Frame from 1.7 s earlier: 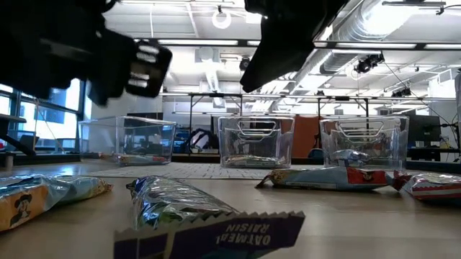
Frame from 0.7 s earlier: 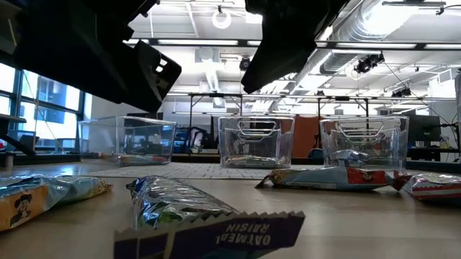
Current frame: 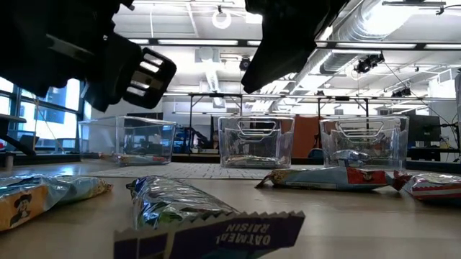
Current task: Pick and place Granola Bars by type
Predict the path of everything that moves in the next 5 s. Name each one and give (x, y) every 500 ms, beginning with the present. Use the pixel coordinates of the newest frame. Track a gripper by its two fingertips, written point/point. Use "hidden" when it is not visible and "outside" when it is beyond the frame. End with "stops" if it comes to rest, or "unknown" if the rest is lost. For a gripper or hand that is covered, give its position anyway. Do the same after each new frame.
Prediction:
orange granola bar: (43, 197) (43, 197) (41, 198) (44, 197) (64, 192) (170, 101) (236, 72) (255, 125) (257, 152) stops
robot's left gripper: (100, 104)/(47, 90) (68, 108)/outside (75, 170)/outside (77, 211)/outside (84, 200)/(44, 205) (201, 81)/(193, 85) (246, 61)/(247, 61) (260, 116)/(262, 117) (261, 116)/(266, 116) (234, 54)/(236, 49) (195, 41)/(194, 33)
robot's right gripper: (243, 85)/(245, 89) (243, 85)/(245, 89) (242, 84)/(244, 88) (242, 84)/(244, 88) (241, 83)/(247, 87) (272, 94)/(276, 98) (308, 95)/(311, 97) (299, 88)/(303, 89) (298, 90)/(302, 91) (288, 98)/(287, 101) (300, 140)/(297, 142)

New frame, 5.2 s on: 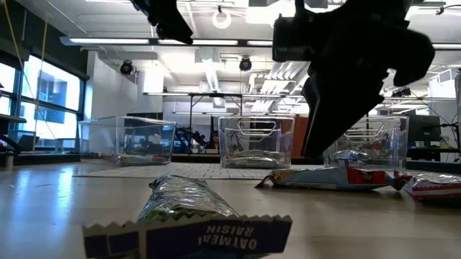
red granola bar: (327, 178) (329, 178) (334, 180) (334, 180) (334, 180) (334, 180) (333, 179) (293, 146) (229, 89) (173, 55) (151, 106)
robot's left gripper: (192, 44)/(191, 36) (190, 45)/(190, 38) (188, 48)/(187, 41) (187, 48)/(187, 42) (185, 50)/(185, 43) (185, 50)/(185, 43) (185, 50)/(185, 43) (183, 52)/(183, 45) (152, 22)/(152, 13) (132, 25)/(131, 16) (136, 24)/(138, 18)
robot's right gripper: (308, 157)/(305, 155) (318, 180)/(313, 178) (314, 157)/(309, 159) (311, 160)/(307, 160) (290, 152)/(287, 149) (291, 151)/(285, 149) (311, 175)/(304, 173) (305, 199)/(301, 196) (234, 151)/(236, 151) (164, 36)/(170, 39) (143, 98)/(148, 100)

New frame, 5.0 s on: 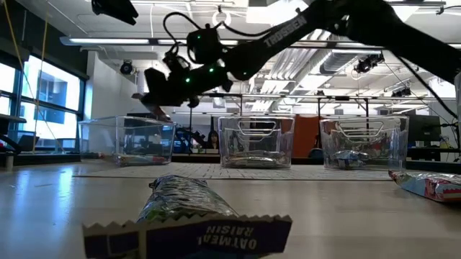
red granola bar: (151, 106) (142, 131) (136, 151) stops
red granola bar: (434, 186) (434, 186) (434, 186) (434, 186) (434, 186) (428, 181) (423, 176) (375, 174) (348, 179) (335, 204) (335, 204)
robot's left gripper: (136, 24)/(138, 18) (133, 27)/(135, 21) (133, 27)/(135, 21) (132, 27)/(135, 21) (133, 27)/(134, 21) (132, 28)/(134, 22) (132, 28)/(135, 21) (131, 28)/(135, 21) (131, 29)/(134, 22) (127, 31)/(129, 24) (124, 33)/(126, 26)
robot's right gripper: (143, 98)/(148, 100) (143, 106)/(150, 107) (135, 65)/(144, 69) (208, 34)/(213, 44) (388, 85)/(371, 103) outside/(416, 158) (445, 193)/(396, 184) (421, 199)/(387, 188) (422, 176)/(397, 176) (327, 133)/(318, 138) (338, 107)/(296, 128)

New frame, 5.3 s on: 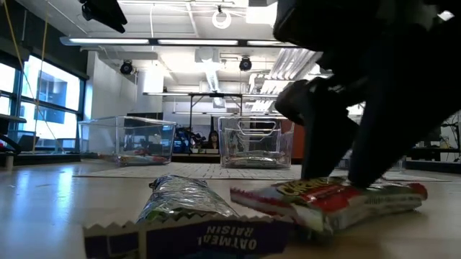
red granola bar: (334, 203) (342, 193) (346, 191) (187, 38) (167, 78) (155, 98) (152, 103) (147, 99) (131, 127) (119, 157) (119, 158)
robot's left gripper: (124, 33)/(126, 26) (124, 33)/(126, 26) (124, 33)/(126, 26) (124, 34)/(126, 28) (121, 34)/(127, 31) (118, 35)/(125, 33) stops
robot's right gripper: (355, 179)/(312, 182) (403, 221)/(342, 214) (365, 197)/(355, 198) (185, 45)/(186, 44) (162, 86)/(165, 86) (150, 111)/(153, 111) (149, 101)/(152, 102) (144, 99)/(147, 100) (141, 101)/(145, 103) (129, 78)/(135, 82) (138, 53)/(142, 57)

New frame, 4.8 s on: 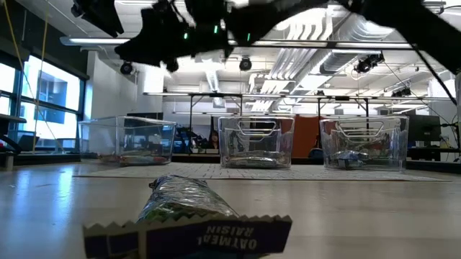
purple oatmeal raisin granola bar: (187, 220) (187, 220) (183, 217) (178, 214) (184, 205) (206, 190) (215, 184) stops
robot's right gripper: (115, 48)/(120, 53) (171, 40)/(170, 47) (178, 5)/(167, 21) (197, 100)/(163, 104) (203, 185)/(186, 177) (243, 195)/(233, 193) (242, 129)/(235, 128) (194, 134)/(187, 133) (194, 130)/(185, 130) (241, 134)/(213, 140) (229, 153)/(191, 149)

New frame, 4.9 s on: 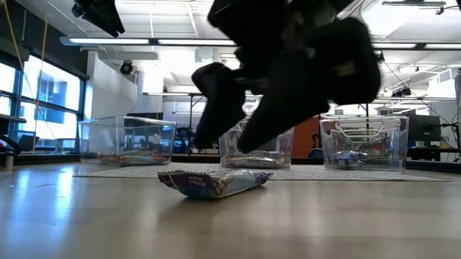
purple oatmeal raisin granola bar: (215, 183) (215, 183) (211, 183) (214, 169) (247, 112) (332, 76) (366, 117) (362, 155) (362, 160) stops
robot's left gripper: (118, 37)/(124, 34) (118, 37)/(123, 34) (118, 37)/(124, 34) (118, 37)/(124, 34) (118, 37)/(124, 34) (120, 36)/(126, 32) (120, 36)/(126, 33) (120, 36)/(126, 33) (120, 36)/(126, 33) (115, 38)/(121, 34) (97, 30)/(101, 20)
robot's right gripper: (242, 147)/(200, 144) (225, 188)/(186, 176) (242, 221)/(212, 211) (219, 193)/(208, 191) (239, 119)/(234, 119) (326, 75)/(327, 73) (351, 118)/(358, 117) (353, 129)/(362, 127) (342, 132)/(350, 131) (305, 38)/(308, 46) (332, 20)/(333, 26)

